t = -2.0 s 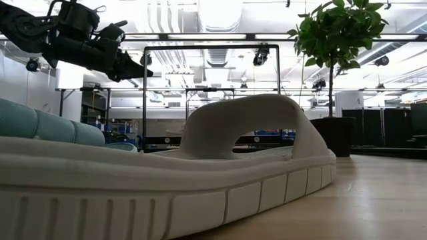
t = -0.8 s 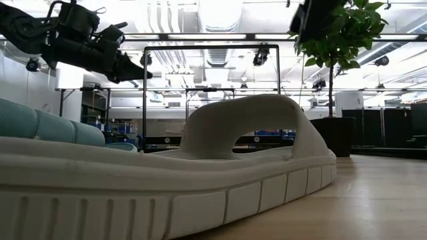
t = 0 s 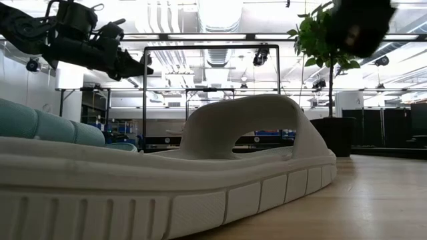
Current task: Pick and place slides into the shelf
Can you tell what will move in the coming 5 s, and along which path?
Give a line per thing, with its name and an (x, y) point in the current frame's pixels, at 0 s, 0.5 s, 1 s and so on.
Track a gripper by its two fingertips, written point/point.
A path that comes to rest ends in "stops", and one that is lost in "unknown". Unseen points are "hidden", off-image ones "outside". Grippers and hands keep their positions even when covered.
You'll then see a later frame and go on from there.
off-white slide sandal: (183, 171) (183, 171) (175, 171) (175, 171) (175, 172) (178, 170) (178, 149) (163, 63) hidden hidden (222, 5)
robot's left gripper: (151, 71)/(151, 70) (152, 70)/(152, 70) (153, 70)/(153, 69) (153, 70)/(153, 70) (153, 70)/(153, 70) (153, 70)/(153, 70) (153, 70)/(153, 70) (153, 70)/(153, 70) (153, 70)/(153, 70) (154, 65)/(154, 65) (158, 50)/(156, 45)
robot's right gripper: (336, 10)/(328, 33) (320, 94)/(316, 123) (305, 123)/(303, 149) (286, 113)/(282, 137) (296, 128)/(291, 154) (300, 124)/(293, 143) (294, 119)/(294, 120) outside outside outside outside

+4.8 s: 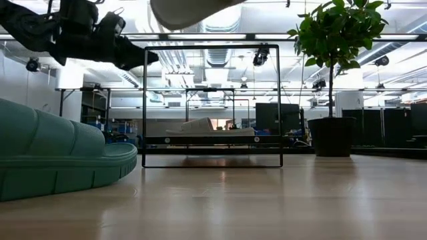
off-white slide sandal: (217, 0) (230, 13) (232, 17) (235, 20) (232, 19) (228, 19) (212, 7) (201, 0) stops
robot's left gripper: (156, 58)/(155, 55) (160, 30)/(153, 18) (181, 44)/(175, 31) (198, 51)/(194, 39) (202, 48)/(200, 44) (198, 43)/(198, 42) (188, 34)/(187, 33) (186, 30)/(186, 28) (189, 29)/(189, 27) (191, 23)/(190, 21) (194, 25)/(193, 23)
robot's right gripper: outside (252, 5)/(252, 5) (251, 13)/(251, 13) (251, 16)/(251, 16) (249, 14)/(249, 14) (248, 10)/(248, 10) (253, 10)/(255, 8) (241, 1)/outside (227, 8)/outside (217, 12)/outside outside

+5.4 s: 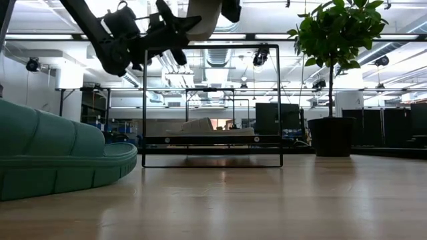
off-white slide sandal: (205, 0) (206, 3) (207, 3) (213, 1) (219, 0) (217, 0) (207, 0) (203, 0) stops
robot's left gripper: (197, 24)/(196, 22) (199, 27)/(198, 25) (200, 26)/(200, 24) (202, 26)/(201, 21) (184, 24)/(175, 13) outside (157, 5)/(155, 8) (173, 11)/(166, 10) (185, 1)/outside outside outside

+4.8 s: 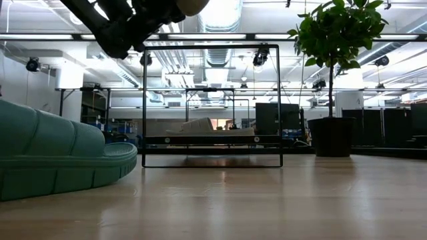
off-white slide sandal: (200, 0) (201, 0) (201, 0) (199, 0) (204, 0) (206, 0) (210, 3) (212, 12) (209, 29) (203, 49) (200, 68)
robot's left gripper: outside outside outside outside outside (180, 11)/(180, 11) (180, 20)/(179, 20) (179, 27)/(179, 27) (176, 37)/(176, 37) (174, 57)/(174, 57) (170, 79)/(170, 80)

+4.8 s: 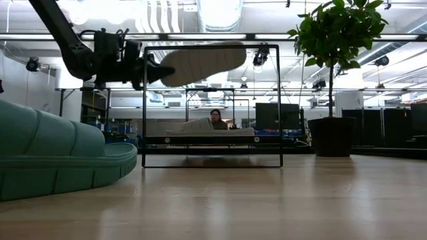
off-white slide sandal: (203, 63) (197, 76) (197, 93) (199, 107) (200, 117) (200, 121) (199, 125) (199, 128) stops
robot's left gripper: (172, 69)/(172, 69) (164, 78)/(164, 78) (158, 91)/(157, 92) (162, 110)/(161, 111) (168, 119)/(168, 119) (172, 119)/(170, 123) (172, 118)/(168, 126) (170, 124)/(165, 134) (166, 128)/(162, 138) stops
robot's right gripper: outside outside outside outside/(254, 1) outside/(254, 1) (252, 4)/(254, 6) (252, 8)/(254, 10) stops

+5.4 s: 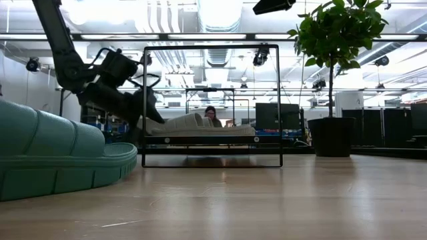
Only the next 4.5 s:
off-white slide sandal: (198, 129) (199, 129) (200, 129) (209, 127) stops
robot's left gripper: (162, 122)/(158, 139) (151, 117)/(148, 133) (153, 114)/(152, 130) (159, 110)/(159, 125) (150, 103)/(153, 116) (155, 97)/(155, 97) (150, 81)/(150, 81) (151, 84)/(151, 84) stops
robot's right gripper: (253, 11)/(254, 13) (254, 13)/(255, 15) (254, 15)/(255, 17) (255, 18)/(256, 20) (256, 18)/(256, 20) (259, 34)/(257, 35) (259, 75)/(257, 75) (251, 113)/(251, 113) (243, 128)/(243, 128) (243, 129)/(243, 129)

